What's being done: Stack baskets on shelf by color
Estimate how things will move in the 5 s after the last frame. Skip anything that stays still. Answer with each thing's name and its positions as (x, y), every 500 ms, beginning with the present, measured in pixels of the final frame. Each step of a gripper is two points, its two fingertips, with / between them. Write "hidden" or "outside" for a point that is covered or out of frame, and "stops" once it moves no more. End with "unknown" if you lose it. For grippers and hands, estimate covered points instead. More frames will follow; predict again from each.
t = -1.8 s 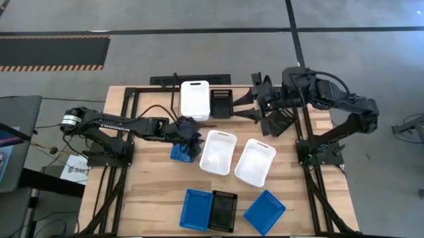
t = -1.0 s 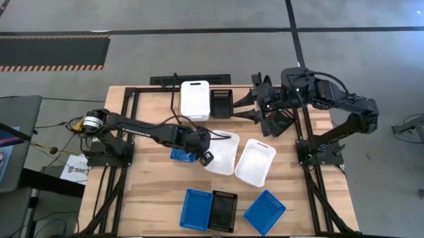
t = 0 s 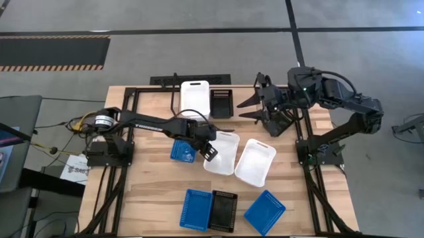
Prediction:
white plastic basket: (221, 153) (219, 159) (214, 152) (207, 136) (197, 107) (191, 83) (195, 79) (198, 77) (199, 87) (197, 88) (195, 89)
white plastic basket: (255, 163) (259, 165) (262, 166) stops
robot's left gripper: (207, 148)/(209, 151) (208, 149)/(210, 151) (219, 144)/(219, 144) (199, 121)/(199, 121) (181, 91)/(181, 91) (176, 77)/(176, 77) (180, 78)/(180, 78) (183, 72)/(183, 72) (184, 83)/(184, 83) (183, 87)/(183, 87) (179, 88)/(179, 88)
robot's right gripper: (241, 116)/(239, 107) (241, 118)/(240, 109) (242, 118)/(240, 110) (242, 114)/(240, 106) (262, 73)/(262, 73) (279, 69)/(279, 69) (307, 65)/(307, 65) (317, 69)/(317, 69) (345, 64)/(345, 64) (349, 68)/(349, 68) (349, 68)/(349, 68)

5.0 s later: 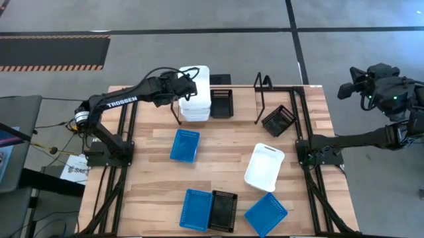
white plastic basket: (195, 89) (195, 92) (195, 95) (195, 99) (193, 102) (193, 102) (193, 102) (193, 102) (193, 101) stops
robot's left gripper: (179, 88)/(179, 88) (181, 94)/(181, 94) (181, 95)/(181, 95) (181, 96)/(182, 96) (184, 84)/(189, 84) (199, 110)/(200, 110) (195, 128)/(195, 128) (192, 125)/(192, 125) (189, 116)/(189, 116) (198, 120)/(198, 120) (176, 137)/(176, 137)

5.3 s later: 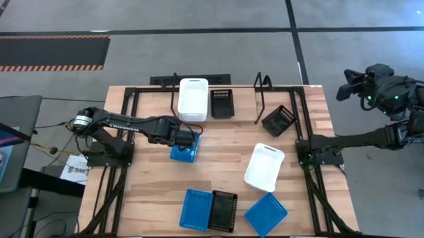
white plastic basket: (264, 167) (264, 167) (264, 167) (264, 167) (264, 167) (264, 167) (264, 167) (264, 167) (261, 165) (251, 160) (247, 157)
robot's left gripper: (177, 139)/(178, 139) (176, 137)/(180, 137) (180, 123)/(184, 124) (191, 124)/(194, 126) (196, 124)/(199, 127) stops
robot's right gripper: (342, 70)/(345, 70) (335, 77)/(338, 75) (312, 91)/(314, 89) (285, 107)/(287, 105) (268, 117)/(269, 115) (262, 141)/(262, 141) (289, 152)/(289, 152) (271, 159)/(271, 159) (251, 157)/(251, 157) (232, 148)/(232, 148) (250, 152)/(250, 152)

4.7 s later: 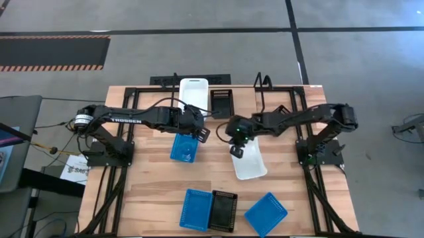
white plastic basket: (247, 157) (247, 157) (247, 157) (242, 157) (239, 156) (239, 156) (239, 156) (233, 156) (230, 157) stops
robot's right gripper: (228, 144)/(228, 144) (250, 158)/(250, 158) (236, 163)/(236, 163) (221, 148)/(221, 148) (234, 140)/(234, 140) (257, 145)/(257, 145) (258, 153)/(258, 153) (244, 151)/(244, 151) (252, 161)/(252, 161) (244, 161)/(244, 161) (234, 155)/(234, 155)

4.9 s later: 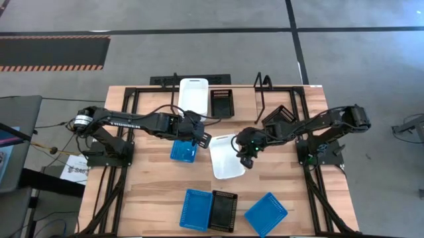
white plastic basket: (227, 157) (227, 157) (223, 155) (216, 153) (212, 152) (212, 152) (212, 152) (212, 152) (212, 152) (213, 152) (218, 155)
robot's left gripper: (200, 132)/(204, 133) (200, 132)/(204, 134) (200, 133)/(204, 135) (200, 133)/(204, 135) (187, 144)/(188, 144) (192, 150)/(193, 150) (198, 153)/(202, 154) (198, 154)/(202, 154) (197, 153)/(201, 154) (199, 156)/(203, 156) (205, 154)/(205, 154)
robot's right gripper: (236, 157)/(236, 157) (250, 159)/(250, 159) (245, 169)/(245, 169) (227, 155)/(227, 155) (237, 145)/(237, 145) (250, 128)/(250, 127) (256, 131)/(256, 130) stops

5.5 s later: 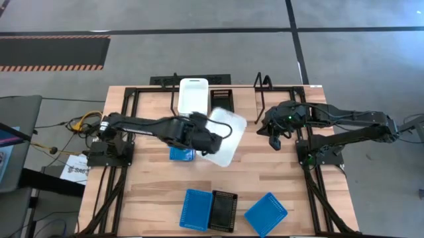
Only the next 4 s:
white plastic basket: (221, 137) (208, 100) (201, 84) (198, 81) (195, 79) (197, 84) (199, 92) stops
robot's left gripper: (206, 130)/(206, 130) (191, 92)/(191, 92) (178, 74)/(178, 74) (181, 75)/(181, 75) (181, 74)/(181, 74) (182, 78)/(182, 78) (185, 94)/(185, 94) (186, 86)/(186, 86) (181, 90)/(181, 90)
robot's right gripper: (256, 134)/(256, 133) (255, 125)/(255, 125) (255, 120)/(255, 120) (255, 118)/(255, 118) (255, 118)/(255, 118) (257, 119)/(257, 119) (287, 105)/(287, 105) (314, 103)/(315, 103) (321, 107)/(321, 106)

